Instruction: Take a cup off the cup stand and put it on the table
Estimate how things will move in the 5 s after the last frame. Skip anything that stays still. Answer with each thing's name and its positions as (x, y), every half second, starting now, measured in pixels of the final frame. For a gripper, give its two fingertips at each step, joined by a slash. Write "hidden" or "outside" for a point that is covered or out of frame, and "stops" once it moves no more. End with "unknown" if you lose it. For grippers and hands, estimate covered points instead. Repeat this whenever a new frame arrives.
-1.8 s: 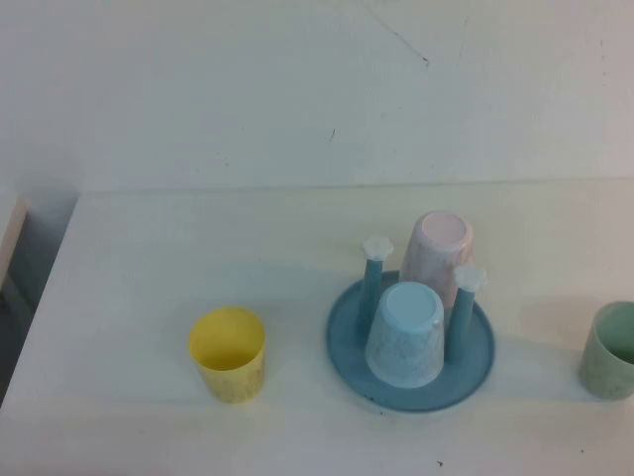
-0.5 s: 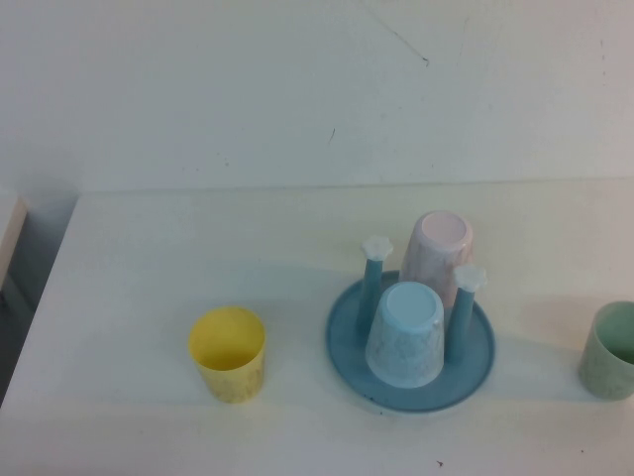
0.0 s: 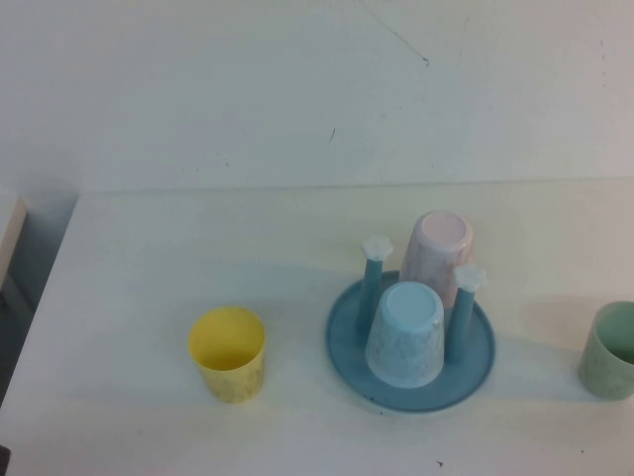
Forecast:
light blue cup: (405, 335) (405, 335) (405, 335) (405, 335) (405, 335) (405, 335) (405, 335) (405, 335) (409, 320) (415, 264) (411, 257)
robot's left gripper: outside (86, 471)/(86, 471) (97, 294)/(97, 294) (261, 307)/(261, 307) (363, 293)/(412, 335) (382, 286)/(433, 325) (385, 295)/(435, 334) (389, 306)/(438, 344) (388, 301)/(435, 338) (401, 176)/(461, 213) (353, 231)/(419, 272)

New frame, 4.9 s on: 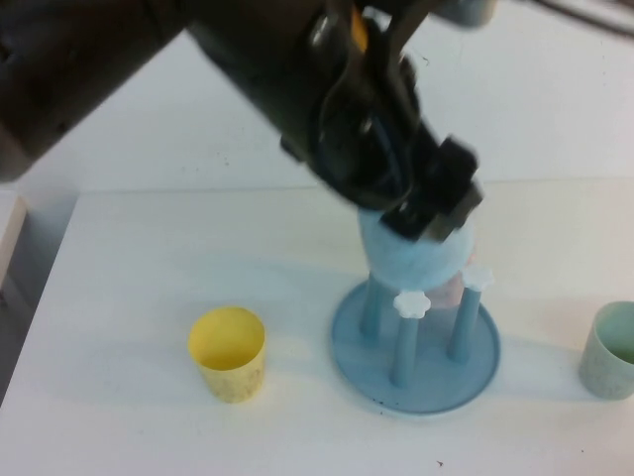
light blue cup: (413, 229) (402, 366) (349, 395) (360, 383) (386, 357) (381, 304) (392, 254) (421, 310) (448, 251) (452, 234) (451, 235)
robot's left gripper: (370, 187)/(437, 227) (321, 399)/(390, 428) (329, 375)/(396, 367) (302, 399)/(354, 380) (355, 356)/(388, 330) (342, 318)/(375, 283) (355, 273)/(388, 232) (389, 334)/(415, 278) (406, 254)/(435, 204) stops
robot's right gripper: outside outside outside outside outside (609, 431)/(622, 392) (555, 374)/(564, 327) (537, 358)/(546, 293) (505, 353)/(510, 297) (463, 302)/(465, 249) (425, 283)/(425, 270)

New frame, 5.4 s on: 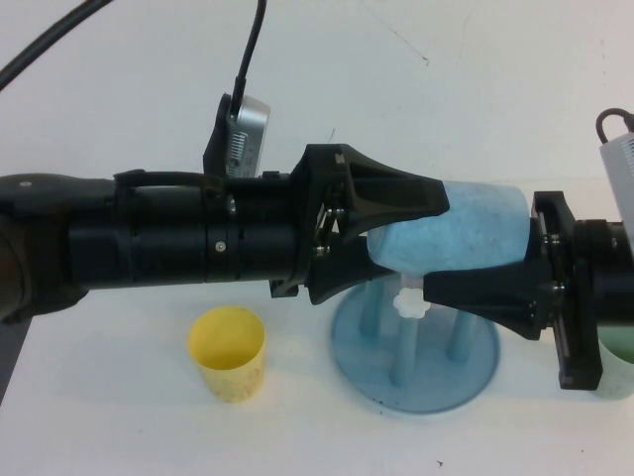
light blue cup: (450, 235) (450, 235) (497, 240) (545, 244) (563, 331) (566, 389) (576, 415) (574, 428) stops
robot's left gripper: (409, 250)/(437, 200) (409, 251)/(438, 200) (363, 237)/(385, 175) (270, 246)/(281, 233) (256, 292)/(256, 292) (161, 294)/(161, 294) (123, 292)/(123, 292) (121, 281)/(121, 281) (101, 252)/(102, 252) (17, 369)/(17, 370) (3, 466)/(3, 466)
robot's right gripper: (425, 283)/(425, 270) (425, 283)/(425, 270) (425, 278)/(425, 270) (517, 294)/(517, 288) (583, 385)/(583, 380) (559, 435)/(560, 430) (565, 469)/(567, 465) (544, 474)/(556, 450) (548, 433)/(565, 403) (596, 351)/(601, 342) outside

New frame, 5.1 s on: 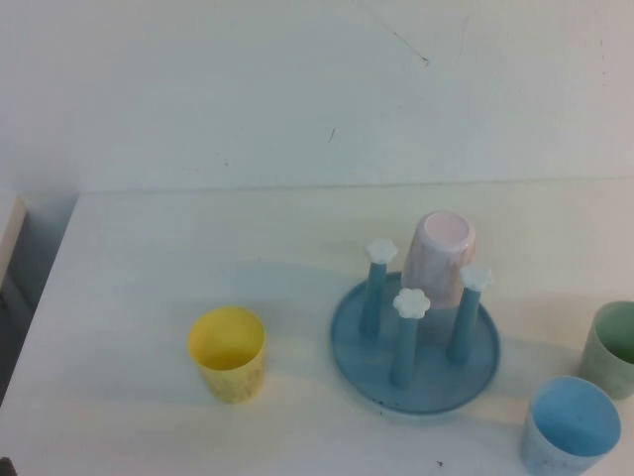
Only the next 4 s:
robot's left gripper: (9, 469)/(10, 469) outside outside outside outside outside outside outside outside

